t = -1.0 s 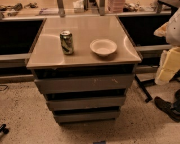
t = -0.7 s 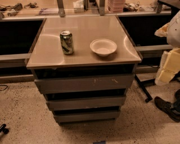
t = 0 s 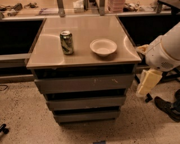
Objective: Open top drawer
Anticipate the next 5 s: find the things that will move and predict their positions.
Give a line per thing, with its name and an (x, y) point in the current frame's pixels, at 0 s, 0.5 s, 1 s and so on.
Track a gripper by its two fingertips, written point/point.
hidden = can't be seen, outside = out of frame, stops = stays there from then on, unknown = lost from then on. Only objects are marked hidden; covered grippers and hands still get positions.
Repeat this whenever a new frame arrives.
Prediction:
robot gripper: (136, 49)/(139, 95) (121, 58)/(123, 98) (113, 62)/(116, 99) (109, 65)/(112, 99) (107, 67)/(111, 101) (104, 69)/(109, 102) (102, 70)/(106, 101) (99, 70)/(104, 100) (98, 71)/(103, 100) (98, 73)/(105, 102) (97, 75)/(107, 103)

